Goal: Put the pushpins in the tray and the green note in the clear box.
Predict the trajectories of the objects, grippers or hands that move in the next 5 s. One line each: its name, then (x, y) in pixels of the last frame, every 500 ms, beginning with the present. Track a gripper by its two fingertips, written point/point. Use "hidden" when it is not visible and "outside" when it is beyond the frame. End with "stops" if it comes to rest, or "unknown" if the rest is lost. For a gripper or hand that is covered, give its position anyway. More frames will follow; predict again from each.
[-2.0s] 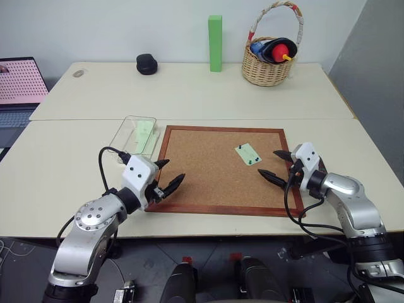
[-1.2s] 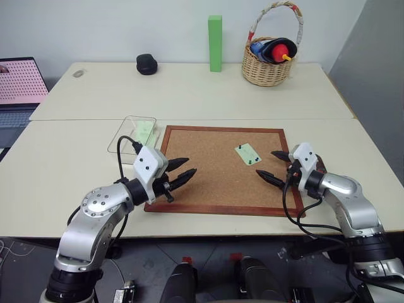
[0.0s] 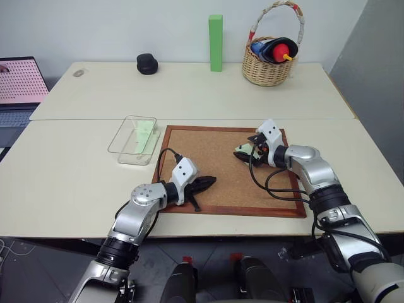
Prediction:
blue pushpin: (240, 146) (240, 146) (239, 145) (235, 133) (290, 153) (305, 162) (304, 163) hidden hidden hidden hidden
right gripper: (247, 138)/(233, 153) (239, 143)/(234, 148) (236, 143)/(235, 145) (233, 131)/(232, 133) (288, 151)/(287, 152) (304, 160)/(302, 162) (301, 155)/(295, 163) (282, 147)/(270, 157) (263, 151)/(254, 160) (256, 157)/(256, 159) (257, 152)/(256, 153)

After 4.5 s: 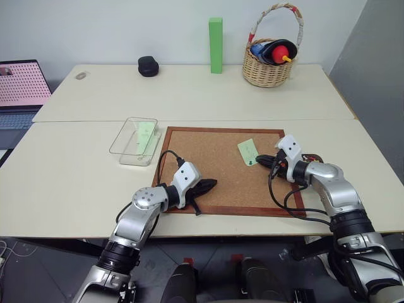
green note: (250, 152) (250, 152) (250, 152) (251, 152) (251, 152) (251, 152) (250, 152) (248, 146) (248, 142) (244, 134) (244, 133)
dark blue pushpin: (257, 159) (258, 154) (291, 159) (305, 164) (305, 169) hidden hidden hidden hidden hidden hidden
green pushpin: (250, 162) (250, 162) (250, 162) (250, 162) (250, 162) (250, 162) (250, 162) (250, 157) (251, 153) (248, 146) (247, 145)
left gripper: (217, 181)/(217, 182) (217, 181)/(217, 182) (217, 181)/(218, 182) (218, 181)/(219, 182) (219, 181)/(219, 182) (219, 181)/(219, 182) (218, 181)/(219, 182) (217, 181)/(217, 182) (220, 168)/(225, 172) (227, 141)/(242, 149) (239, 133)/(255, 133)
right gripper: (256, 157)/(256, 159) (257, 152)/(256, 153) (290, 158)/(289, 159) (306, 157)/(302, 161) (300, 149)/(289, 160) (258, 155)/(249, 165) (254, 157)/(249, 163) (249, 155)/(249, 157) (250, 151)/(249, 153) (247, 145)/(246, 147) (247, 143)/(246, 145)

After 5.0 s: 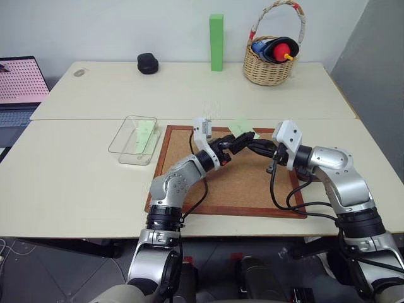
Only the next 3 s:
green note: (244, 133) (243, 131) (243, 134) (242, 136) (238, 136) (231, 130) (211, 115)
green pushpin: (247, 145) (246, 143) (249, 137) (263, 134) (299, 154) (310, 169) hidden
left gripper: (239, 133)/(255, 133) (248, 128)/(251, 129) (246, 131)/(248, 132) (242, 134)/(245, 135) (238, 134)/(241, 135) (232, 128)/(234, 129) (214, 114)/(216, 115)
right gripper: (247, 143)/(246, 145) (246, 141)/(244, 143) (248, 135)/(247, 138) (262, 132)/(260, 135) (299, 152)/(297, 154) (309, 160)/(305, 166) (303, 134)/(288, 151)

